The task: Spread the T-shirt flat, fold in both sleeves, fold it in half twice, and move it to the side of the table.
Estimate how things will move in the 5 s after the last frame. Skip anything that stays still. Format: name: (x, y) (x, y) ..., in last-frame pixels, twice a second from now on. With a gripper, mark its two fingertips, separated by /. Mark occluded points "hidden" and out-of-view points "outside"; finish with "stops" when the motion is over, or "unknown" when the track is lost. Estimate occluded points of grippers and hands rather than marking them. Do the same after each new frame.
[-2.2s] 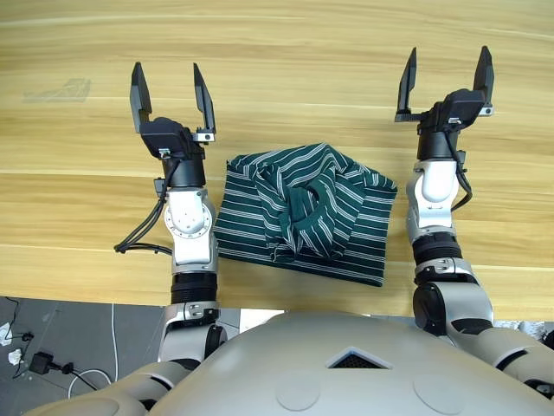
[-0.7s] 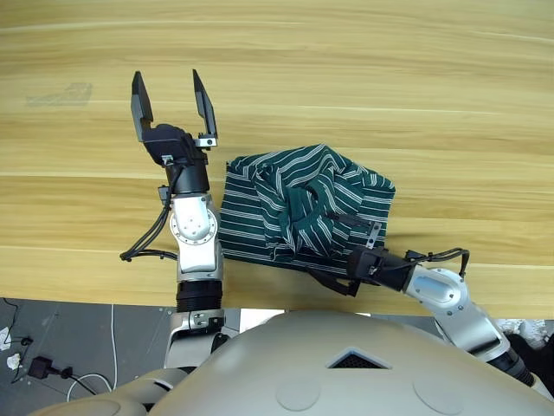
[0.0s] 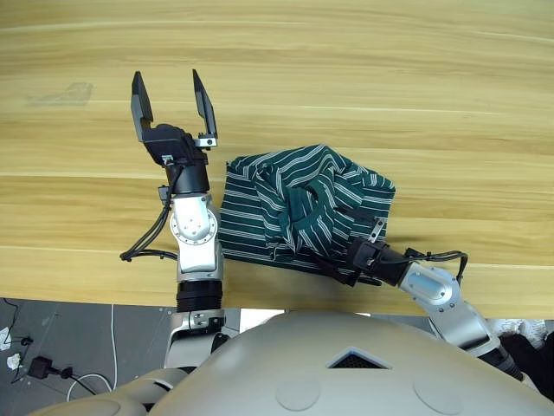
green striped T-shirt: (303, 215) (303, 215) (303, 215) (304, 213) (308, 203) (310, 194) (311, 185) (311, 185) (310, 185) (309, 171) (307, 106)
left gripper: (137, 71)/(194, 68) (138, 71)/(195, 69) (139, 71)/(195, 70) (150, 78)/(203, 80) (197, 112)/(241, 129) (237, 149)/(271, 174) (258, 182)/(287, 205) (260, 180)/(288, 196) (268, 186)/(281, 193) (265, 186)/(270, 188) outside
right gripper: (310, 256)/(337, 208) (312, 251)/(331, 216) (314, 246)/(325, 225) (318, 225)/(323, 215) (334, 142)/(337, 131) (337, 84)/(340, 73) (324, 68)/(328, 56) (319, 69)/(322, 57) (315, 67)/(319, 55) (317, 67)/(320, 55) outside

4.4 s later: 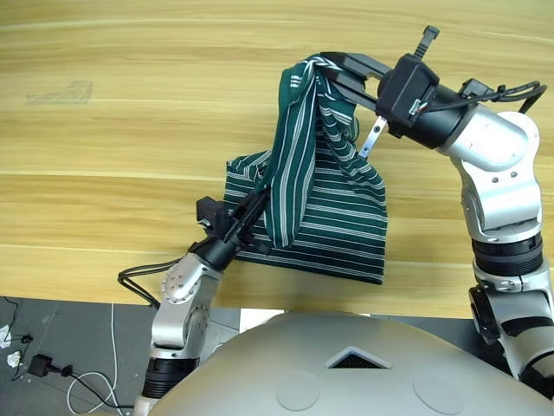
green striped T-shirt: (309, 184) (307, 119) (306, 55) (306, 18) (311, 94) (302, 160) (301, 179) (302, 181) (303, 180) (319, 171) (327, 166)
left gripper: (265, 186)/(270, 188) outside outside outside (262, 109)/(262, 117) (280, 235)/(280, 241) (287, 263)/(281, 297) (273, 219)/(272, 267) (247, 150)/(258, 191) (225, 140)/(239, 180) (209, 115)/(233, 160)
right gripper: (317, 67)/(320, 55) outside outside outside (379, 95)/(381, 86) (355, 216)/(356, 208) (360, 263)/(356, 242) (353, 228)/(352, 192) (332, 139)/(339, 91) (373, 111)/(392, 62) (402, 94)/(433, 47)

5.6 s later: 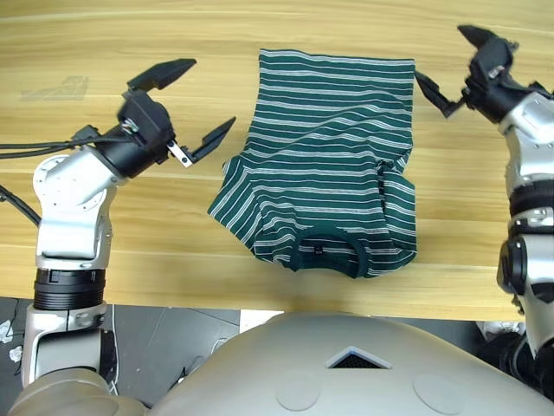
green striped T-shirt: (327, 165) (325, 166) (324, 165) (320, 164) (314, 163) (313, 164) (311, 165) (309, 166) (306, 166) (309, 167) (311, 168)
left gripper: (196, 61)/(235, 117) (241, 60)/(267, 113) (271, 97)/(288, 140) (264, 105)/(281, 144) (254, 104)/(272, 144) (246, 103)/(267, 145) (228, 101)/(257, 145) (208, 100)/(244, 142) (187, 100)/(232, 140) (189, 145)/(214, 165) (191, 191)/(197, 190)
right gripper: (415, 71)/(458, 27) (410, 201)/(426, 175) (395, 197)/(408, 180) (405, 195)/(409, 187) (416, 196)/(418, 193) (415, 200)/(418, 196) (406, 200)/(409, 192) (390, 207)/(394, 189) (374, 214)/(379, 187) (425, 117)/(445, 102) (476, 19)/(511, 17)

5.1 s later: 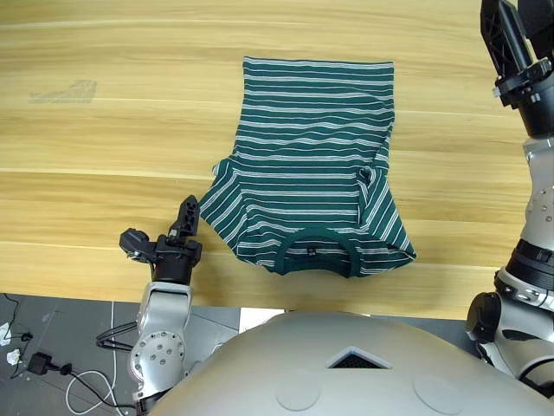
left gripper: (191, 200)/(193, 195) (196, 204)/(200, 196) (199, 207)/(205, 199) (200, 211)/(204, 208) (205, 211)/(209, 208) (230, 203)/(235, 202) (267, 204)/(277, 210) (305, 212)/(322, 229) (173, 159)/(200, 181) (171, 186)/(189, 192) (230, 244)/(235, 228)
right gripper: (486, 0)/(525, 0) (478, 0)/(517, 0) (472, 0)/(511, 0) (473, 0)/(512, 0) (470, 2)/(508, 0) (463, 6)/(499, 0) (456, 17)/(490, 7) (450, 32)/(482, 19) (440, 103)/(482, 61) (421, 169)/(450, 152) (401, 224)/(409, 250)

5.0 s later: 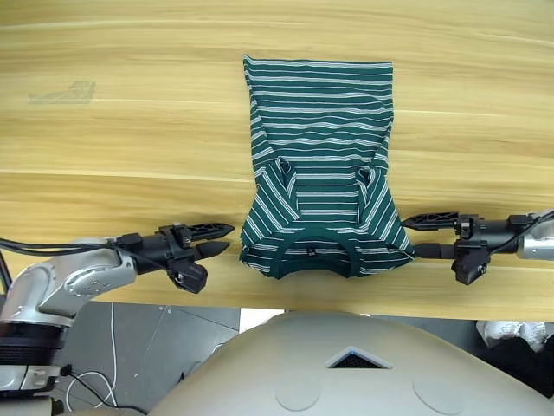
green striped T-shirt: (322, 167) (322, 167) (322, 167) (313, 171) (303, 187) (295, 191) (292, 166) (291, 147) stops
left gripper: (230, 244)/(235, 228) (248, 248)/(249, 232) (254, 249)/(254, 239) (238, 250)/(238, 250) (208, 263)/(208, 268) (183, 239)/(183, 246) (186, 164)/(187, 171) (198, 104)/(205, 108) (149, 45)/(189, 49) outside (56, 0)/(126, 0)
right gripper: (401, 224)/(409, 250) (396, 229)/(402, 247) (395, 236)/(398, 245) (398, 237)/(398, 235) (405, 245)/(404, 239) (408, 225)/(407, 218) (395, 153)/(395, 145) (376, 87)/(384, 77) (389, 28)/(425, 7) (338, 33)/(352, 12) (336, 80)/(338, 75)

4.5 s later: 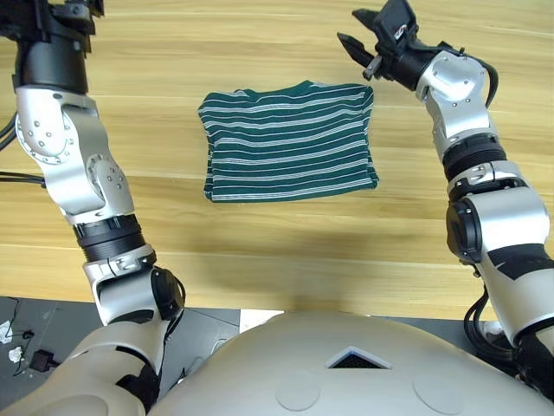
green striped T-shirt: (289, 143) (289, 143) (310, 138) (328, 146) (331, 171) (325, 179) (324, 183) (320, 195) (309, 189) (305, 186) (305, 186)
left gripper: outside (56, 0)/(126, 0) (80, 0)/(150, 0) (90, 0)/(162, 0) (95, 0)/(167, 0) (109, 0)/(179, 0) (109, 0)/(178, 0) (123, 5)/(190, 10) (130, 30)/(195, 60) (187, 150)/(213, 149) (240, 238)/(244, 211)
right gripper: (338, 33)/(352, 12) (336, 80)/(338, 75) (364, 100)/(366, 95) (388, 143)/(390, 139) (373, 211)/(373, 207) (349, 230)/(349, 225) (380, 205)/(380, 202) (372, 219)/(372, 215) (378, 158)/(381, 151) (390, 176)/(393, 185) (383, 222)/(388, 241)

